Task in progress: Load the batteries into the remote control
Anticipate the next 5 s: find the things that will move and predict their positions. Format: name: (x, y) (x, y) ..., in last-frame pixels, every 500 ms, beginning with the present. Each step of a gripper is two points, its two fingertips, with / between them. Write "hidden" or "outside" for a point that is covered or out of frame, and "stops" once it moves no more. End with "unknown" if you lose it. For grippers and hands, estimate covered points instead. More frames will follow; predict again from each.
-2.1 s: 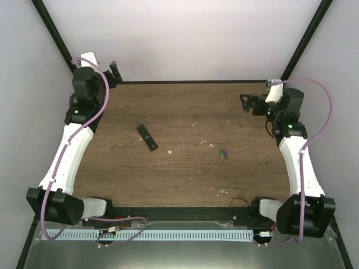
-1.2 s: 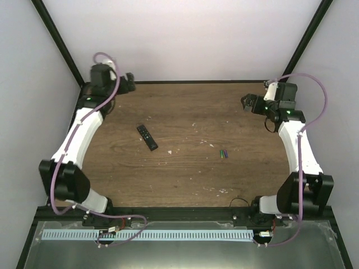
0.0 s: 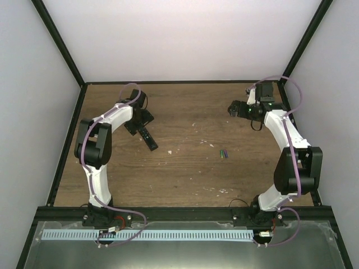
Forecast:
black remote control: (148, 138) (148, 138) (148, 138) (148, 138) (149, 137) (154, 133) (161, 126) (169, 129) (168, 126) stops
robot's left gripper: (136, 131)/(149, 121) (138, 135)/(150, 127) (138, 135)/(149, 128) (139, 135)/(147, 131) (141, 135)/(147, 131) (150, 123)/(156, 121) (155, 120)/(161, 118) (164, 121)/(170, 118) (163, 119)/(169, 116) stops
robot's right gripper: (229, 109)/(248, 113) (229, 107)/(247, 110) (229, 105)/(248, 108) (228, 106)/(247, 108) (224, 105)/(242, 107) (201, 116)/(212, 116) (175, 129)/(184, 127) (170, 132)/(178, 129) (168, 134)/(173, 132) (168, 132)/(170, 131) (167, 133)/(169, 133)

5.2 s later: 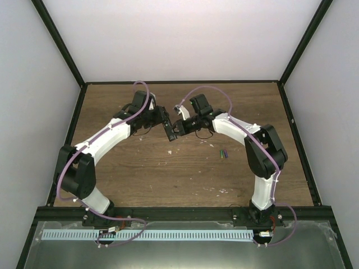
black remote control: (168, 125) (175, 120) (182, 114) (183, 110) (178, 112) (176, 114) (175, 115) (175, 114) (175, 114) (171, 118) (173, 125)
robot's left gripper: (162, 118)/(168, 115) (154, 118)/(170, 109) (139, 98)/(152, 87) (150, 111)/(158, 98) (157, 111)/(164, 99) (161, 110)/(167, 102) (163, 109)/(168, 103) (167, 107)/(168, 105) (168, 106)/(169, 105) (163, 109)/(164, 108) (169, 114)/(170, 114)
robot's right gripper: (168, 133)/(169, 132) (173, 132)/(174, 132) (190, 117)/(191, 116) (192, 112)/(194, 111) (186, 114)/(187, 113) (185, 115)/(185, 114) (184, 116)/(185, 115) (185, 115)/(186, 113) (179, 120)/(185, 112) (177, 129)/(191, 110) (180, 144)/(191, 123)

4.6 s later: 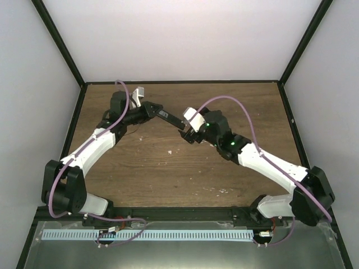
black remote control: (170, 118) (174, 127) (175, 129) (175, 129) (175, 129) (176, 128) (175, 128) (175, 128) (174, 128) (172, 127) (170, 127)
robot's left gripper: (162, 108)/(163, 107) (170, 115)/(171, 115) (170, 117)/(171, 117) (170, 117)/(171, 117) (170, 116)/(171, 116) (170, 114)/(171, 114) (169, 115)/(170, 115) (168, 115)/(169, 115) (168, 115)/(169, 115) (165, 115)/(166, 114) (162, 115)/(163, 114)
robot's right gripper: (180, 129)/(195, 110) (180, 146)/(190, 125) (181, 145)/(187, 132) (182, 143)/(187, 131) (182, 140)/(186, 132) (183, 139)/(187, 132) (183, 140)/(187, 132) (184, 140)/(187, 133) (184, 140)/(188, 134) (183, 139)/(186, 133) (181, 138)/(185, 132)

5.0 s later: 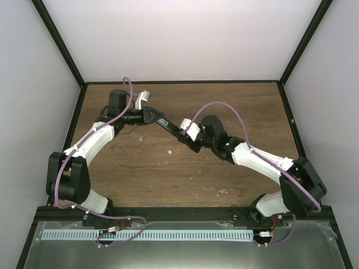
black remote control: (169, 127) (155, 116) (160, 128) (167, 139) (170, 144) (172, 143) stops
robot's left gripper: (162, 115)/(163, 114) (148, 106)/(149, 105) (151, 111)/(152, 110) (165, 131)/(166, 131) (165, 132)/(166, 132) (167, 130)/(168, 131) stops
robot's right gripper: (181, 138)/(185, 132) (188, 150)/(191, 144) (208, 133)/(214, 129) (235, 138)/(242, 137) (236, 140)/(246, 139) (224, 137)/(233, 136) (218, 143)/(225, 142) (218, 148)/(221, 148) (218, 149)/(221, 149) (219, 152)/(223, 151) (220, 151)/(221, 151)

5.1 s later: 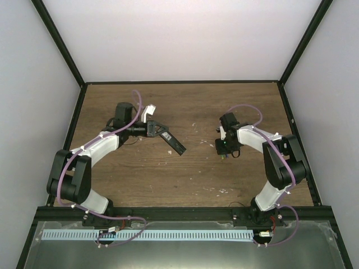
black remote control: (173, 142) (173, 145) (176, 141) (179, 139) (179, 140) (179, 140) (179, 139) (179, 138) (179, 138) (179, 141) (178, 143)
green battery: (222, 155) (209, 142) (194, 143) (186, 145) (186, 146) (187, 147) (187, 148) (187, 148) (186, 147) (186, 148) (185, 150)
robot's left gripper: (168, 129)/(168, 129) (168, 132)/(169, 132) (172, 129)/(172, 128) (173, 126)/(174, 126) (175, 126)/(175, 126) (175, 127)/(175, 126) (175, 126)/(175, 125) (175, 125)/(175, 125) (175, 125)/(175, 125) (175, 127)/(175, 127) (174, 128)/(174, 128)
robot's right gripper: (220, 151)/(221, 151) (207, 136)/(207, 136) (187, 132)/(187, 132) (183, 139)/(183, 138) (182, 140)/(182, 140) (183, 142)/(183, 142) (183, 143)/(184, 143) (184, 144)/(184, 142) (184, 144)/(186, 139) (181, 137)/(185, 130) (183, 143)/(189, 141)

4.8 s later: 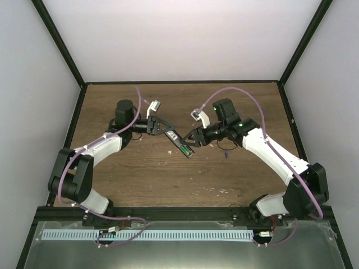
robot's right gripper: (183, 141)/(188, 138) (183, 147)/(187, 146) (181, 147)/(185, 147) (180, 145)/(184, 145) (181, 146)/(183, 146) (181, 146)/(182, 146) (182, 147)/(183, 147) (184, 148)/(186, 147) (187, 146)/(189, 146) stops

